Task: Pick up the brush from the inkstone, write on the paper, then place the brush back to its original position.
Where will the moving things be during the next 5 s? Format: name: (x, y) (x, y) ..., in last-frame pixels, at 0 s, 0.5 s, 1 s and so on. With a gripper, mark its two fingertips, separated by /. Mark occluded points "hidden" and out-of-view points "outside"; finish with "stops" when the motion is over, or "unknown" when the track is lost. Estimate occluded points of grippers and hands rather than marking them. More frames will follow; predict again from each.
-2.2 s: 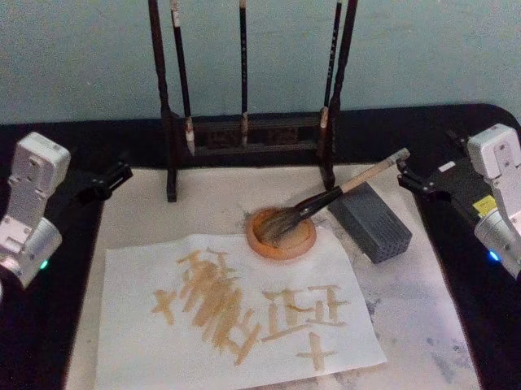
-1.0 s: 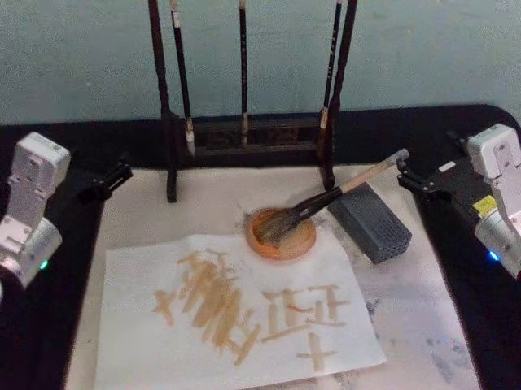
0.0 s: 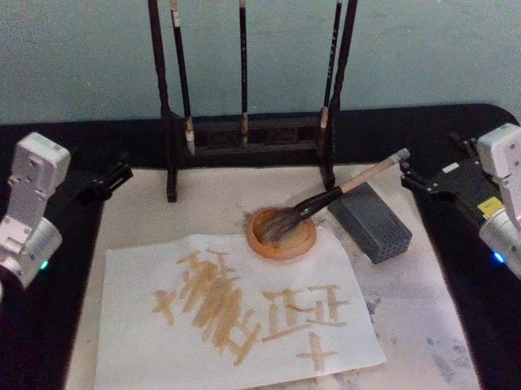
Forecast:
robot's right gripper: (404, 166)/(451, 141) (406, 171)/(453, 150) (409, 173)/(446, 169) (409, 172)/(434, 182) (401, 162)/(419, 178) (405, 159)/(419, 178) (406, 157)/(416, 179) (402, 158)/(411, 182) (400, 153)/(409, 178) (397, 149)/(407, 175) (395, 148)/(406, 174)

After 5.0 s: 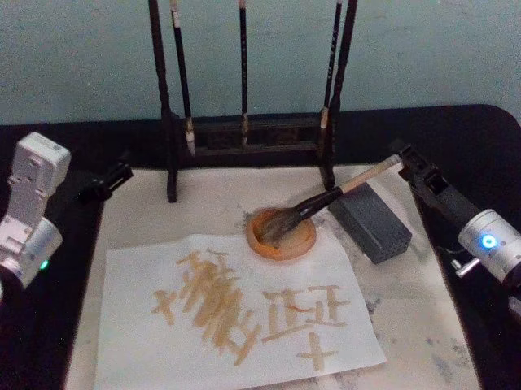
large calligraphy brush with wooden handle: (326, 197) (326, 197) (326, 197) (325, 197) (325, 197) (324, 197) (324, 197) (324, 191) (322, 177) (307, 176) (276, 209)
robot's right gripper: (395, 148)/(406, 174) (392, 145)/(403, 170) (387, 143)/(398, 168) (386, 142)/(397, 166) (387, 146)/(395, 162) (391, 153)/(393, 158) (391, 153)/(393, 158) (393, 149)/(395, 153) (394, 126)/(395, 130) (380, 105)/(382, 108) (317, 139)/(321, 137)

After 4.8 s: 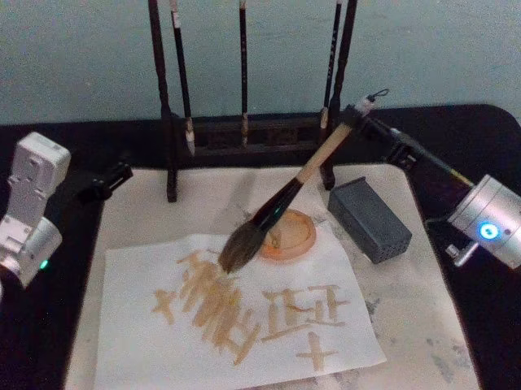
large calligraphy brush with wooden handle: (290, 190) (256, 236) (238, 252) (257, 252) (287, 248) (310, 240) (292, 226) (256, 256) (286, 262) (323, 239) (276, 228)
robot's right gripper: (347, 117)/(350, 117) (285, 164)/(290, 160) (265, 179)/(270, 174) (283, 188)/(289, 183) (318, 184)/(323, 181) (363, 173)/(368, 170) (339, 147)/(344, 144) (288, 188)/(293, 184) (330, 190)/(334, 188) (373, 170)/(378, 168) (333, 152)/(337, 149)

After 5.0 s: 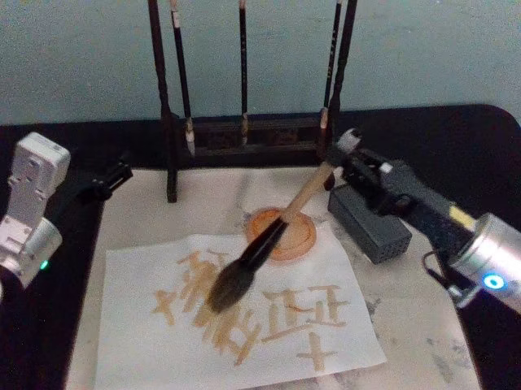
large calligraphy brush with wooden handle: (276, 228) (278, 253) (295, 260) (323, 219) (329, 182) (331, 180) (334, 188) (338, 196) (339, 200) (340, 204) (341, 205)
robot's right gripper: (333, 152)/(337, 149) (303, 193)/(307, 190) (342, 189)/(347, 186) (385, 155)/(389, 155) (399, 114)/(402, 115) (397, 119)/(401, 122) (400, 136)/(403, 139) (403, 147)/(407, 150) (406, 154)/(410, 158) (408, 159)/(411, 162) (405, 157)/(411, 163)

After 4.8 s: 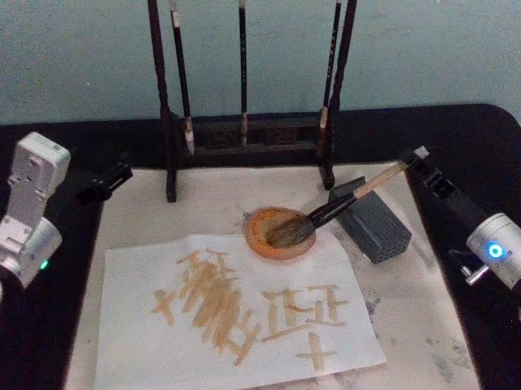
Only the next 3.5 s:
robot's right gripper: (407, 159)/(411, 162) (402, 156)/(415, 169) (401, 158)/(426, 175) (400, 170)/(431, 183) (410, 180)/(448, 184) (405, 193)/(450, 183) (386, 198)/(432, 180) (361, 201)/(407, 175)

